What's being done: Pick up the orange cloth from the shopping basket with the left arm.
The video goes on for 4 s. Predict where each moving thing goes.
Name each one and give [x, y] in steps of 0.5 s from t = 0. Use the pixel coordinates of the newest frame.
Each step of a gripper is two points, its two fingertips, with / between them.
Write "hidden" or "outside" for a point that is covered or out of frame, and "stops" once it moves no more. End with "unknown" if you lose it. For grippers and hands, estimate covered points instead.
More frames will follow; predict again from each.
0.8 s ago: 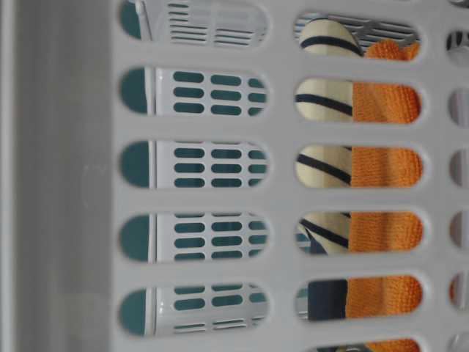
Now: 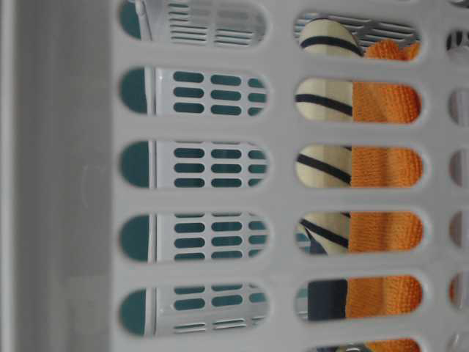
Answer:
orange cloth: [399, 199] [399, 199] [399, 199] [404, 201] [365, 206] hidden hidden hidden hidden
black robot gripper: outside [213, 232]/[211, 211] [305, 216]/[294, 192] [401, 221]/[394, 190] [386, 218]/[378, 198] outside outside outside outside

